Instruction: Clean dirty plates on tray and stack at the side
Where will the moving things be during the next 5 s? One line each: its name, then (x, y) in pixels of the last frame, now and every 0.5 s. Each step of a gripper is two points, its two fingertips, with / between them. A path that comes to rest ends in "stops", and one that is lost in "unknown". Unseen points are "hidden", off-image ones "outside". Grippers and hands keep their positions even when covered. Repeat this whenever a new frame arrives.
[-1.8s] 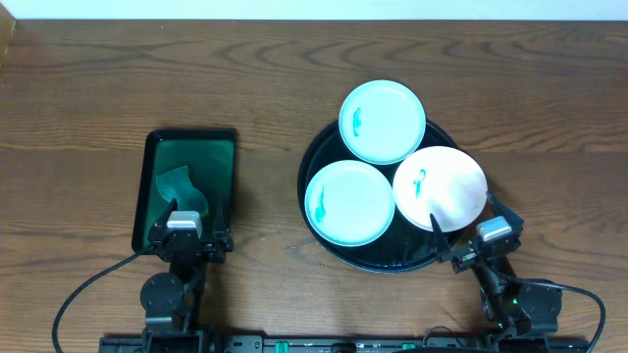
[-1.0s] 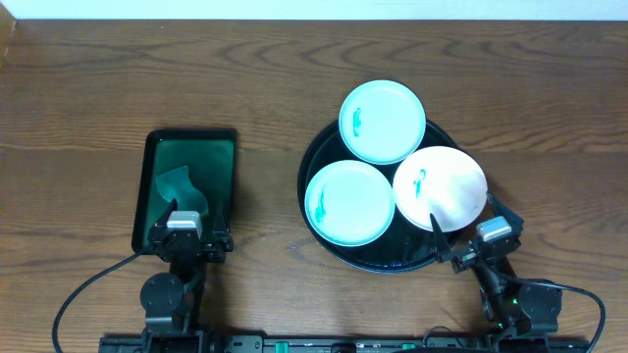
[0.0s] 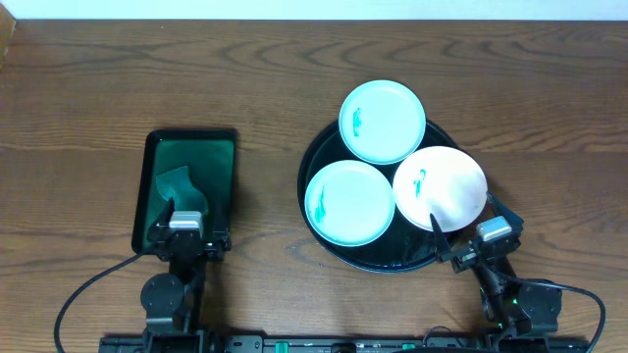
green and yellow sponge: (182, 193) (182, 193) (183, 196) (184, 198) (184, 200) (181, 194) (177, 190) (232, 180) (277, 187) (322, 194) (339, 196)
robot's left gripper: (174, 200)/(217, 201) (170, 171)/(218, 178) (151, 169)/(193, 157) (164, 201)/(198, 184) (176, 207)/(198, 195) (182, 203)/(185, 201) (177, 195)/(180, 194) (237, 186)/(240, 185) (330, 186)/(333, 185) (335, 198)/(349, 196) (309, 179)/(335, 174)
robot's right gripper: (432, 215)/(484, 195) (432, 215)/(484, 195) (433, 214)/(485, 195) (433, 214)/(485, 195) (433, 214)/(485, 195) (433, 214)/(485, 195) (433, 214)/(485, 195) (446, 207)/(509, 183) (415, 164)/(458, 124) (414, 141)/(441, 138) (392, 151)/(404, 148)

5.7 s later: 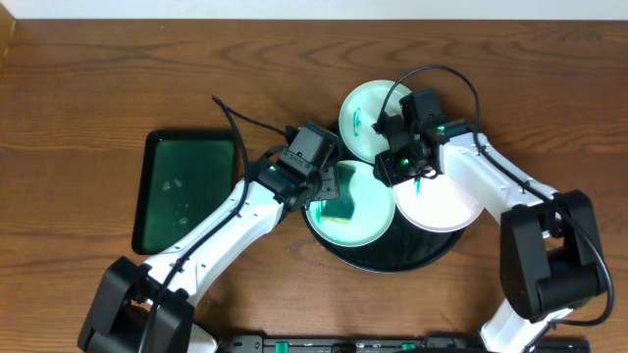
green and yellow sponge: (339, 194) (339, 194) (339, 196) (337, 197) (321, 196) (342, 198) (312, 194) (311, 195) (313, 196) (314, 197) (315, 189)
mint green plate: (350, 204) (350, 204) (350, 204) (349, 204) (342, 202) (341, 201) (334, 198) stops
mint green plate: (382, 122) (382, 122) (382, 122) (382, 122) (384, 123) (386, 124) (388, 126) (389, 128) (390, 130) stops
white plate: (440, 189) (440, 191) (440, 191) (439, 192) (434, 200) (433, 202) (425, 209) (425, 212) (425, 214) stops
round black tray: (385, 190) (385, 190) (385, 190) (384, 190) (382, 192) (383, 192) (375, 194) stops
robot's left gripper: (308, 181)/(334, 179) (312, 178)/(338, 176) (325, 187)/(344, 187) (327, 196)/(336, 196) (306, 192)/(308, 193) (340, 191)/(342, 191) (293, 195)/(295, 195) (281, 178)/(283, 178) (319, 197)/(321, 197) (293, 195)/(295, 195) (321, 176)/(323, 176)
robot's right gripper: (376, 174)/(389, 169) (380, 180)/(383, 179) (380, 180)/(382, 180) (380, 180)/(382, 179) (376, 181)/(376, 181) stops

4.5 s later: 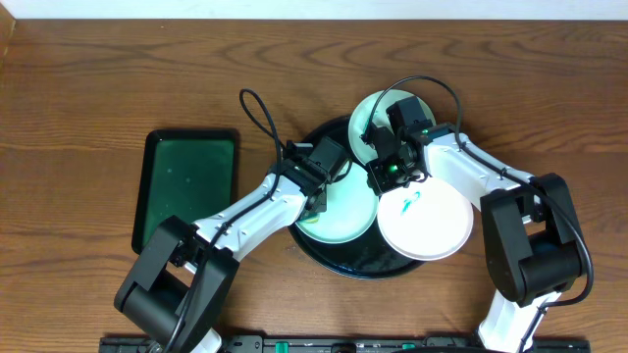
green and yellow sponge: (314, 197) (315, 188) (302, 172) (316, 184) (323, 197) (320, 193) (316, 188) (316, 176) (319, 160) (321, 144) (296, 146)
mint green plate: (335, 201) (336, 198) (337, 195) (339, 191) (340, 191) (339, 190) (337, 189) (335, 189) (333, 191) (330, 193) (393, 159)
mint green plate: (391, 131) (395, 132) (396, 132) (400, 132) (407, 133) (410, 136) stops
white plate: (425, 217) (425, 218) (426, 219) (426, 220) (426, 223) (423, 227) stops
robot's left gripper: (293, 194)/(295, 194) (322, 177)/(324, 177) (283, 158)/(286, 158) (322, 194)/(324, 194) (314, 185)/(316, 186) (304, 178)/(306, 178) (304, 179)/(306, 179) (304, 179)/(306, 179) (300, 169)/(302, 169) (322, 137)/(324, 137) (231, 139)/(234, 138)
robot's right gripper: (371, 183)/(371, 183) (374, 182)/(374, 182) (374, 176)/(374, 176) (375, 171)/(375, 171) (375, 188)/(375, 188) (361, 194)/(377, 189) (379, 185)/(398, 181) (374, 184)/(387, 182) (377, 186)/(377, 186) (371, 185)/(371, 185) (384, 134)/(384, 134)

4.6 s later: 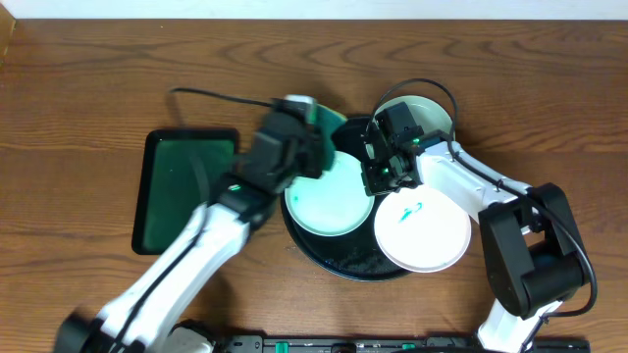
green and yellow sponge: (322, 140) (289, 147) (256, 154) (246, 158) (250, 158) (250, 157) (253, 157) (257, 158) (288, 163) (322, 176) (327, 183)
mint green plate: (330, 193) (409, 150) (488, 107) (527, 97) (503, 122) (487, 134) (484, 135) stops
mint green plate: (411, 137) (411, 138) (410, 138) (410, 138) (410, 138) (410, 138) (398, 142) (386, 146) (353, 171) (336, 189) (335, 190)
robot's left gripper: (315, 133)/(317, 134) (227, 140)/(229, 139) (235, 151)/(238, 151) (242, 155)/(244, 155) (246, 155)/(248, 155) (246, 153)/(248, 153) (246, 154)/(248, 153) (246, 154)/(248, 153) (288, 155)/(290, 155) (323, 170)/(325, 170) (323, 177)/(325, 177)
robot's right gripper: (369, 184)/(369, 184) (397, 120)/(397, 120) (538, 91)/(538, 91) (582, 99)/(582, 99) (548, 121)/(551, 121) (504, 130)/(519, 133) (427, 140)/(450, 140) (432, 144)/(432, 144) (387, 153)/(387, 153) (376, 178)/(376, 178) (376, 178)/(376, 178)

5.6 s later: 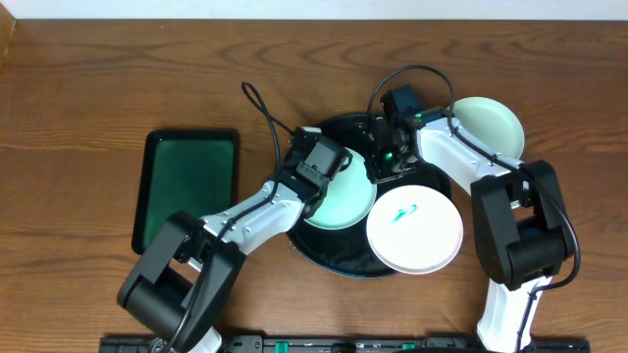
green and yellow sponge: (319, 183) (333, 162) (307, 148) (264, 139) (216, 143) (209, 154) stops
mint green plate: (333, 187) (333, 187) (332, 187) (342, 170) (363, 140) (368, 133) (384, 133) (462, 121) (495, 123) (481, 134) (481, 134)
robot's left gripper: (295, 165)/(297, 166) (325, 149)/(327, 150) (298, 155)/(300, 155) (253, 126)/(255, 125) (189, 140)/(191, 139) (190, 144)/(192, 143) (192, 150)/(194, 149) stops
robot's right gripper: (371, 176)/(371, 176) (371, 176)/(371, 176) (371, 176)/(371, 176) (382, 167)/(382, 167) (396, 107)/(396, 107) (374, 100)/(374, 100) (388, 108)/(388, 108) (532, 114)/(532, 114) (527, 129)/(538, 133) (516, 137)/(534, 147) (465, 173)/(507, 192)

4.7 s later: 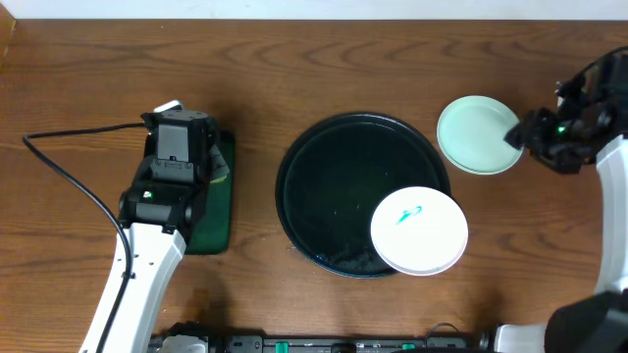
green and yellow sponge: (210, 157) (210, 157) (210, 157) (212, 154) (236, 147) (292, 160) (324, 174) (326, 167) (348, 167) (324, 151) (255, 151)
white plate: (419, 230) (419, 230) (419, 230) (403, 213) (380, 189) (351, 194) (349, 194) (345, 192) (345, 193) (346, 195) (354, 184)
robot's left gripper: (193, 150)/(195, 149) (193, 150)/(195, 149) (193, 150)/(195, 149) (193, 150)/(195, 149) (225, 138)/(227, 137) (313, 164)/(315, 164) (342, 178)/(344, 178) (308, 161)/(310, 161) (357, 162)/(358, 162) (316, 143)/(318, 143) (230, 141)/(232, 140)
robot's right gripper: (502, 139)/(535, 157) (445, 192)/(487, 211) (444, 225)/(484, 246) (449, 244)/(449, 244) (416, 190)/(416, 190) (390, 204)/(390, 204) (389, 203)/(389, 203) (386, 203)/(386, 203) (386, 203)/(386, 203) (386, 203)/(386, 203) (399, 203)/(399, 203)

